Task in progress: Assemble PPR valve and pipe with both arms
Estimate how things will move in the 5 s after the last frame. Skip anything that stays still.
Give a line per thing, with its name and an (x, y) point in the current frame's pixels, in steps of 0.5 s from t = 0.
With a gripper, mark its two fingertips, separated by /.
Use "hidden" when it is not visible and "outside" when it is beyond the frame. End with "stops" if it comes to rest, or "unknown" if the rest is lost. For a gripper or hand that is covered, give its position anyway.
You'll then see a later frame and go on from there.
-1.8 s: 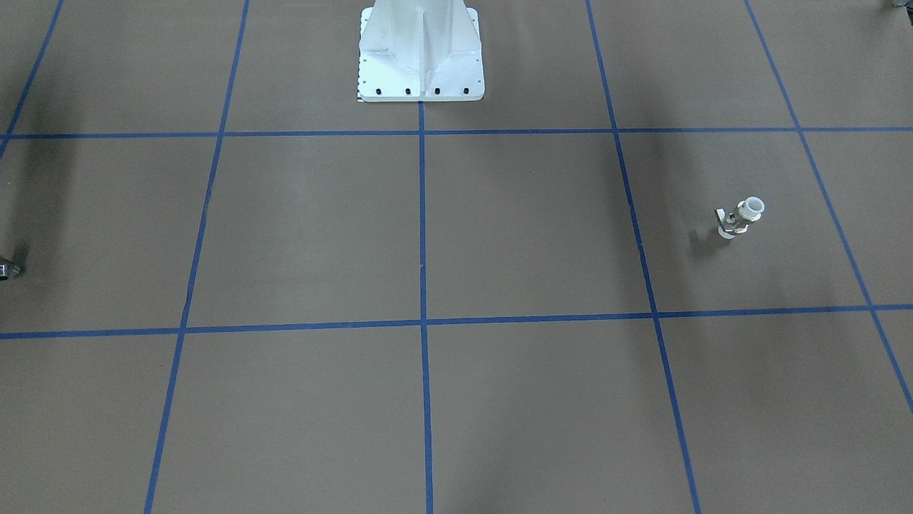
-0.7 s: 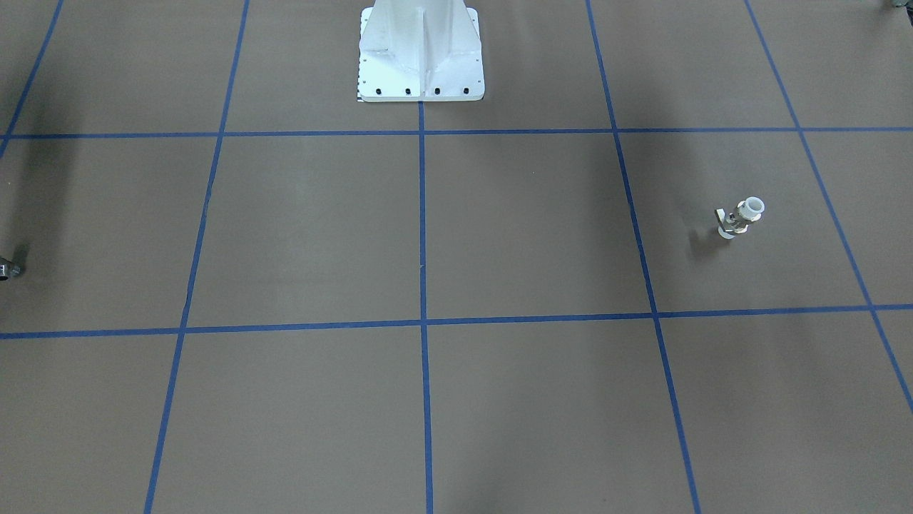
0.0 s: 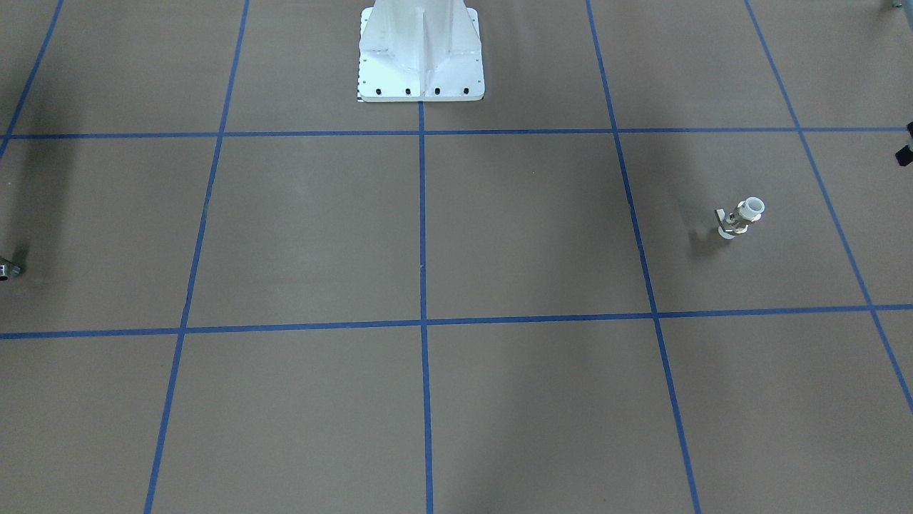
white PPR valve: (739, 218) (739, 218) (739, 218) (739, 218) (739, 218) (739, 218) (739, 218) (738, 217) (738, 216) (688, 214) hidden
robot's left gripper: outside/(895, 163) (851, 192)/(796, 190) (806, 227)/(755, 225) (793, 228)/(744, 225) (782, 224)/(734, 220) (778, 218)/(733, 215) (769, 217)/(731, 214) (758, 217)/(733, 214) (756, 212)/(733, 210) (721, 200)/(695, 200) (612, 242)/(584, 244)

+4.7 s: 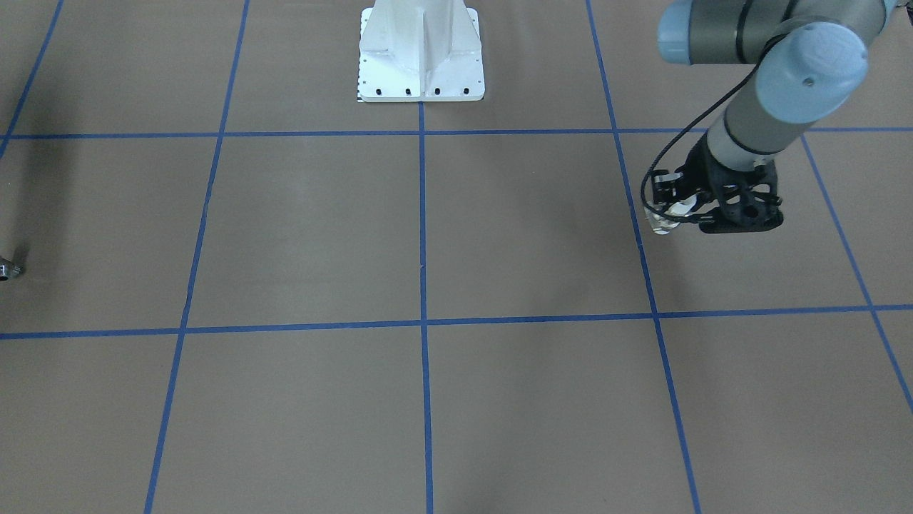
white PPR valve: (669, 213) hidden hidden hidden (418, 276) stops
robot's left gripper: (686, 208)/(659, 209) (559, 268)/(530, 270) (465, 285)/(436, 285) (434, 271)/(408, 270) (434, 272)/(409, 272) (437, 275)/(412, 274) (450, 279)/(404, 276) (452, 278)/(398, 274) (504, 260)/(443, 257) (550, 251)/(488, 248) (552, 251)/(491, 247)

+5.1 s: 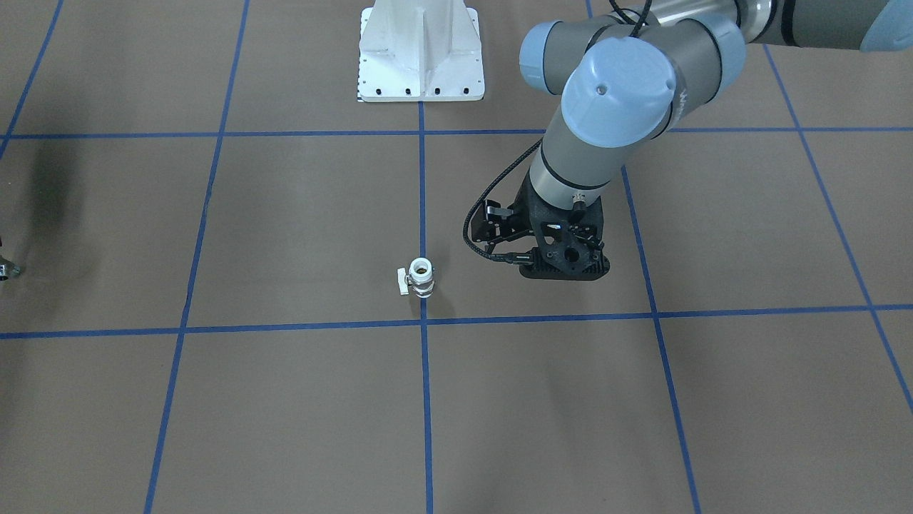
metal pipe fitting: (7, 268) (7, 268) (7, 268) (7, 268) (7, 268) (7, 268) (7, 268) (7, 269) (11, 273) (34, 277) (153, 275)
robot's left gripper: (553, 251)/(491, 248) (553, 251)/(491, 248) (552, 251)/(490, 247) (552, 251)/(491, 248) (552, 252)/(491, 249) (552, 252)/(490, 248) (552, 252)/(491, 248) (551, 252)/(490, 248) (554, 252)/(493, 248) (624, 244)/(564, 234) (734, 234)/(674, 223)
robot's right gripper: (1, 248)/outside (21, 255)/outside (20, 259)/outside (19, 264)/outside (18, 264)/outside (14, 264)/outside (13, 262)/outside (12, 263)/outside (11, 262)/outside (28, 270)/(9, 276) (173, 271)/(153, 272)

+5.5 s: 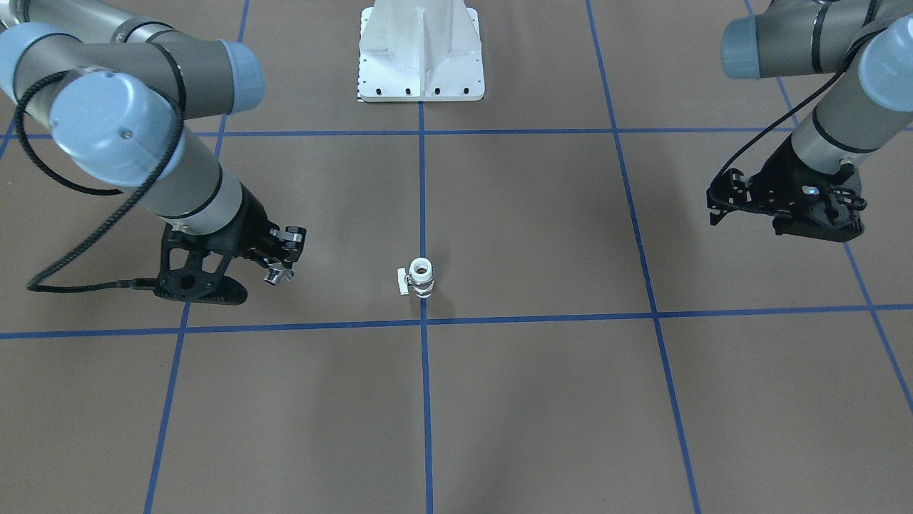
metal pipe fitting: (278, 273) (371, 270) hidden hidden hidden hidden hidden hidden hidden hidden hidden
robot's left gripper: (774, 230)/(715, 221) (791, 235)/(733, 227) (795, 238)/(738, 232) stops
robot's right gripper: (294, 269)/(275, 268) (385, 274)/(367, 271) (426, 260)/(409, 257) (432, 259)/(414, 256) stops

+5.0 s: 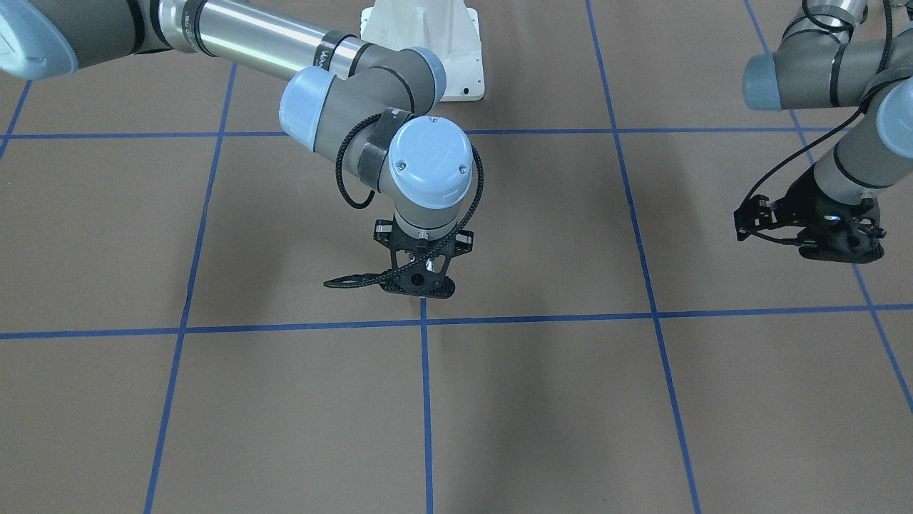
robot's left gripper: (798, 242)/(741, 237) (798, 242)/(742, 237) (798, 242)/(742, 237) (798, 242)/(741, 237) (797, 242)/(741, 237) (806, 243)/(749, 238) (857, 242)/(797, 231) outside/(865, 215) outside outside outside
robot's right gripper: (434, 261)/(418, 259) (435, 261)/(418, 259) (434, 264)/(417, 262) (436, 268)/(417, 266) (454, 268)/(404, 262) (461, 257)/(402, 253) (317, 233)/(248, 236) (85, 245)/(7, 259) outside outside outside

